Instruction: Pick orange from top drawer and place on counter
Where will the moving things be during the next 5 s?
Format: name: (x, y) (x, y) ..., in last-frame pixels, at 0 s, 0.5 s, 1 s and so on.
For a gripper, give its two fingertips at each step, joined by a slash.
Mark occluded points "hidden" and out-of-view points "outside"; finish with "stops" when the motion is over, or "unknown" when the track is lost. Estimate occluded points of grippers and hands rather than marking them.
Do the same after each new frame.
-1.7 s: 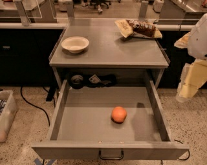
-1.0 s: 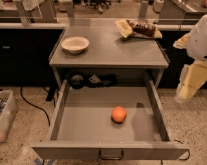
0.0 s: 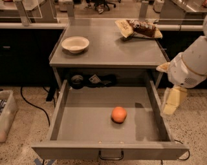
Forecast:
robot gripper: (165, 116)/(157, 69) (154, 123)/(147, 80) (146, 129)/(140, 87) (138, 131)/(132, 91) (128, 129)/(123, 92) (122, 132)/(117, 96) (120, 140)/(116, 104) (119, 136)/(115, 100) (118, 132)/(114, 98) (118, 131)/(115, 100) (118, 129)/(115, 103)

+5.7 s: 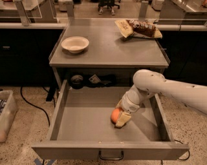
orange: (118, 116) (119, 115) (118, 115) (117, 103) (116, 87) (115, 69) (113, 55) (113, 48) (113, 49) (116, 48) (116, 46)
robot gripper: (118, 126)/(116, 109) (118, 125)/(116, 108) (118, 124)/(115, 108) (118, 113)/(113, 95) (117, 97)/(111, 79) (116, 80)/(110, 60) (114, 65)/(108, 46) (114, 59)/(108, 40) (114, 60)/(108, 40) (117, 57)/(111, 39) (117, 55)/(112, 39)

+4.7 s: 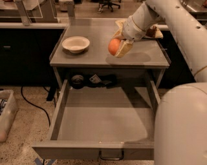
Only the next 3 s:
orange: (117, 47) (116, 46) (116, 45) (114, 48) (114, 50) stops
robot gripper: (118, 56)/(112, 39) (117, 55)/(112, 39) (116, 53)/(111, 38) (114, 57)/(110, 41) (114, 59)/(110, 43) stops

